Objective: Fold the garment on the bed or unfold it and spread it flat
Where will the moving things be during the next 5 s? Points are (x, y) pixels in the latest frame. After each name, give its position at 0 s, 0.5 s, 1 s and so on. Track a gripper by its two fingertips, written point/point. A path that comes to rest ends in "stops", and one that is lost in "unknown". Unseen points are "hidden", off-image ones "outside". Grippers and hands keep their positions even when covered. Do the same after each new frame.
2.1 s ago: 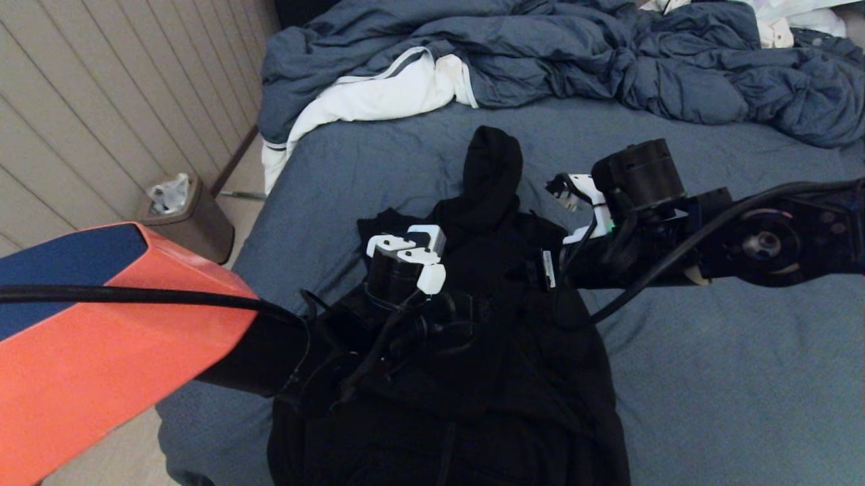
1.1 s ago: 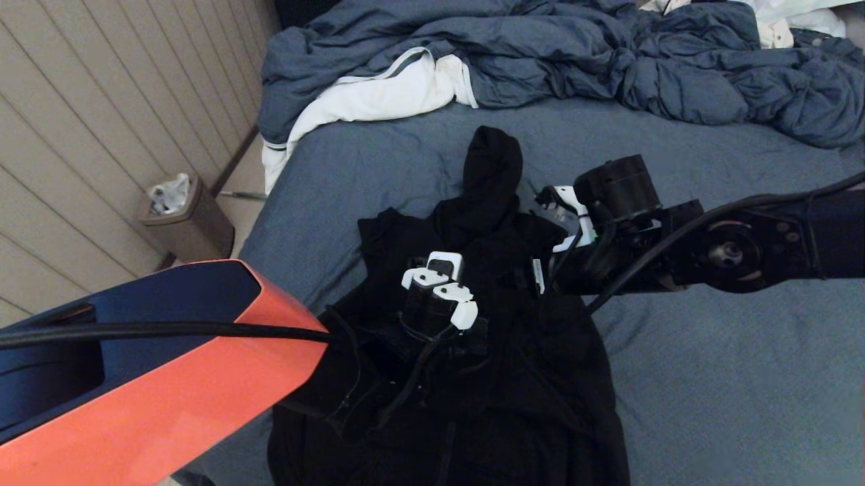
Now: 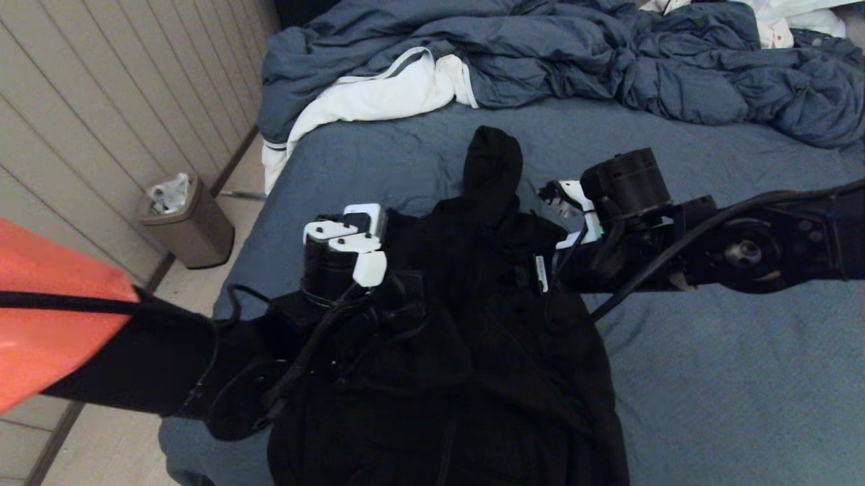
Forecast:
black zip-up hoodie: (454, 356) (453, 356) (451, 356) (450, 356) (450, 356) (450, 356) (451, 354) (454, 347) (451, 337) (446, 326) (450, 325)
robot's left gripper: (409, 268)/(411, 268) (351, 325)/(352, 326) (335, 365)/(336, 365) (335, 364)/(336, 364) (336, 362)/(338, 362) (337, 362)/(339, 363) (336, 349)/(337, 349) (283, 297)/(285, 297) (222, 248)/(223, 247) (151, 224)/(152, 223) (126, 223)/(127, 222)
robot's right gripper: (498, 286)/(558, 274) (467, 319)/(527, 297) (433, 308)/(493, 288) (409, 273)/(467, 261) (404, 274)/(455, 263) (427, 267)/(433, 266) (439, 242)/(443, 242) (525, 202)/(529, 202) (563, 194)/(567, 194) (618, 179)/(622, 180) (718, 196)/(722, 196)

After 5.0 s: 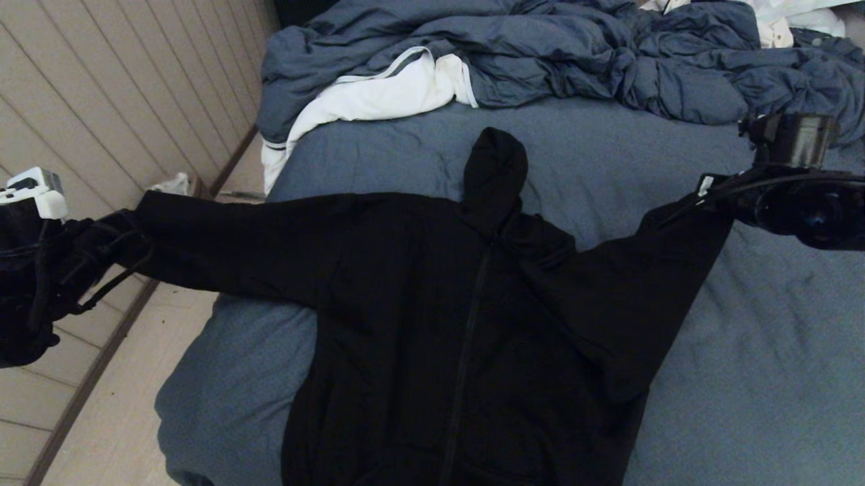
black zip-up hoodie: (450, 325) (460, 330) (469, 333) (479, 336) (487, 338) (494, 341) (503, 344) stops
robot's left gripper: (126, 223)/(127, 222) (111, 222)/(112, 221) (105, 221)/(106, 221) (102, 223)/(104, 223) (99, 227)/(100, 226) (100, 231)/(101, 230) (80, 242)/(118, 223) (121, 248)/(172, 225) (194, 257)/(249, 236) stops
robot's right gripper: (718, 196)/(722, 196) (772, 233)/(777, 234) (815, 256)/(820, 257) outside outside outside outside outside outside outside outside

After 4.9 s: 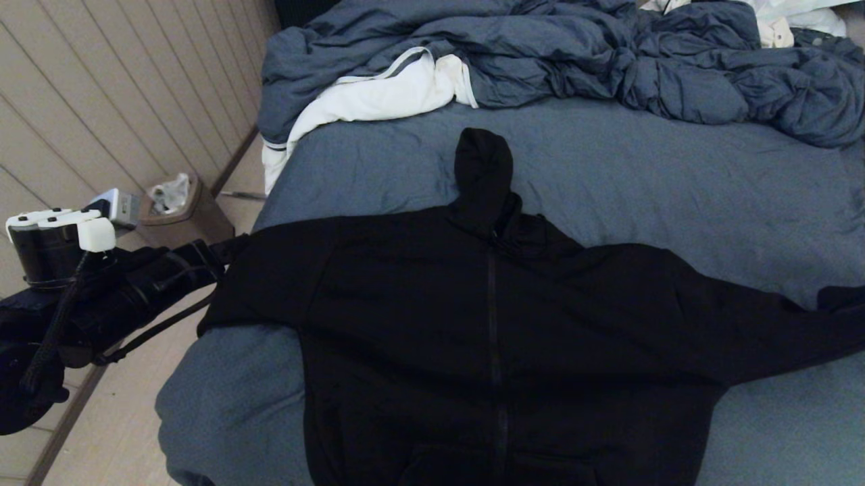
robot's left gripper: (189, 262)/(246, 237) (187, 263)/(245, 238) (185, 263)/(243, 237) (184, 262)/(242, 237) (170, 248)/(229, 220) (93, 220)/(160, 185) outside outside outside outside outside
robot's right gripper: outside outside outside outside outside (795, 208)/outside (792, 261)/outside outside outside outside outside

